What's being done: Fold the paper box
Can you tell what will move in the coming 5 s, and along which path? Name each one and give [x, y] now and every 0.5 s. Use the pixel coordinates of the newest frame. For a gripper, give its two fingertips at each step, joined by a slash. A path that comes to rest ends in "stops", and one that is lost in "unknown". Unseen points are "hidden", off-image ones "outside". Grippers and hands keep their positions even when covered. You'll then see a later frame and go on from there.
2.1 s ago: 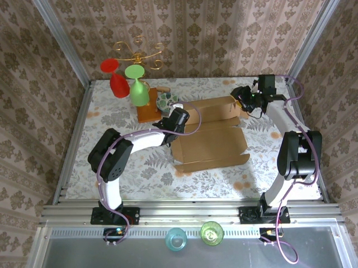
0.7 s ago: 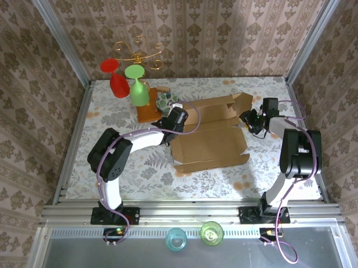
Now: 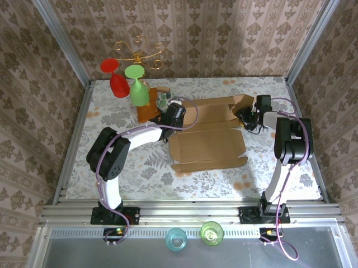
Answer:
brown cardboard box: [209, 132] [208, 133] [207, 133] [207, 133] [207, 133] [206, 134] [204, 135] [203, 136] stops
robot's right gripper: [236, 116]/[240, 122] [233, 112]/[236, 118] [226, 117]/[229, 121] [226, 119]/[230, 123] [250, 94]/[254, 100] [246, 98]/[249, 104] [237, 112]/[238, 117] [234, 112]/[235, 119] [233, 113]/[234, 118] [234, 115]/[236, 118] [230, 120]/[233, 122]

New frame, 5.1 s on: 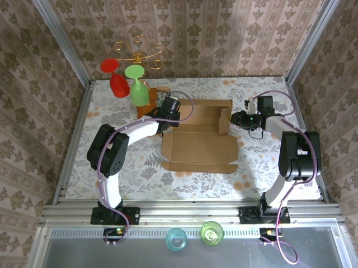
robot's left gripper: [171, 116]/[172, 116] [171, 116]/[172, 116] [170, 116]/[171, 116] [171, 115]/[172, 115] [171, 115]/[172, 116] [171, 115]/[172, 115] [171, 115]/[172, 115] [171, 114]/[172, 114] [171, 114]/[175, 115] [173, 114]/[174, 114] [174, 110]/[185, 111]
robot's right gripper: [230, 120]/[233, 122] [229, 121]/[233, 122] [225, 125]/[230, 126] [227, 118]/[234, 118] [223, 116]/[231, 116] [225, 115]/[230, 114] [229, 114]/[230, 114] [229, 115]/[229, 115] [229, 117]/[230, 117] [230, 120]/[230, 120] [233, 122]/[234, 122]

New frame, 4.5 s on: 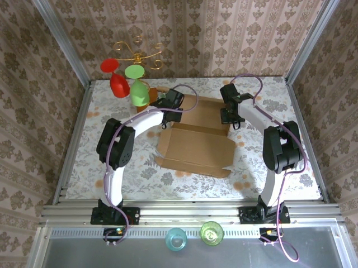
brown cardboard box: [197, 136] [199, 138] [201, 140] [200, 141] [200, 141] [200, 139] [201, 134] [207, 127] [210, 126] [213, 125] [215, 124]
robot's left gripper: [174, 114]/[174, 114] [174, 110]/[185, 111] [172, 108]/[183, 109] [173, 112]/[181, 113] [177, 112]/[178, 112] [175, 110]/[181, 113] [174, 105]/[187, 105] [167, 124]/[180, 122] [169, 140]/[182, 135] [173, 143]/[184, 137] [182, 132]/[182, 132]
robot's right gripper: [230, 120]/[231, 120] [233, 122]/[234, 122] [234, 124]/[235, 124] [234, 125]/[235, 125] [233, 125]/[234, 125] [234, 125]/[234, 125] [239, 126]/[240, 127] [248, 131]/[248, 131] [249, 132]/[249, 132] stops

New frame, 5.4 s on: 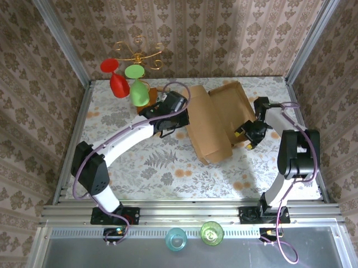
brown cardboard box: [218, 122] [209, 126] [203, 128] [197, 131] [195, 129] [195, 128] [196, 127] [196, 127] [197, 127] stops
robot's left gripper: [184, 120]/[184, 120] [177, 111]/[178, 111] [185, 97]/[185, 98] [190, 96]/[190, 96] [193, 96]/[193, 96] [188, 85]/[196, 96] [139, 116]/[153, 119] [144, 122]/[156, 124] [153, 118]/[160, 119] [163, 118]/[164, 118] [169, 111]/[170, 111]
robot's right gripper: [238, 136]/[246, 145] [232, 126]/[241, 134] [228, 102]/[238, 101] [221, 99]/[231, 92] [217, 100]/[219, 98] [220, 104]/[220, 104] [221, 104]/[221, 104] [221, 104]/[221, 104] [221, 105]/[221, 104] [222, 104]/[224, 103] [225, 107]/[231, 106]

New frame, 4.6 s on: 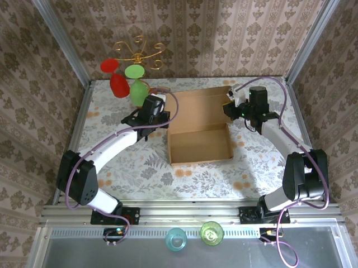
brown cardboard box: [199, 126] [199, 127] [200, 128] [199, 128] [199, 133] [200, 137] [201, 142] [201, 142] [202, 141] stops
robot's left gripper: [165, 116]/[165, 116] [170, 110]/[170, 110] [170, 113]/[170, 113] [169, 115]/[169, 115] [168, 123]/[168, 123] [168, 126]/[169, 126] [173, 127]/[173, 127] [174, 126]/[174, 126] [174, 126]/[174, 126] [174, 126]/[175, 126] [167, 126]/[178, 126]
robot's right gripper: [223, 105]/[225, 104] [225, 107]/[231, 106] [227, 108]/[231, 109] [228, 113]/[229, 113] [227, 122]/[228, 122] [225, 129]/[229, 129] [226, 135]/[232, 140] [225, 126]/[229, 135] [217, 119]/[218, 129] [216, 121]/[216, 122] [216, 124]/[216, 125]

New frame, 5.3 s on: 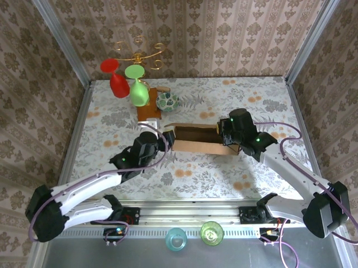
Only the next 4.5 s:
brown cardboard box: [204, 139] [206, 140] [208, 143] [209, 145] [211, 145] [211, 144] [211, 143] stops
robot's left gripper: [159, 130]/[171, 130] [148, 132]/[159, 129] [160, 139]/[169, 136] [172, 145]/[181, 142] [179, 144]/[184, 142] [181, 137]/[184, 136] [178, 133]/[184, 132] [174, 143]/[181, 142] [178, 147]/[184, 145] [181, 145]/[181, 145]
robot's right gripper: [218, 126]/[218, 126] [220, 136]/[220, 136] [223, 150]/[223, 151] [224, 156]/[228, 163] [233, 147]/[243, 155] [236, 142]/[245, 147] [239, 141]/[244, 144] [238, 141]/[242, 143] [237, 140]/[241, 142] [235, 137]/[243, 141]

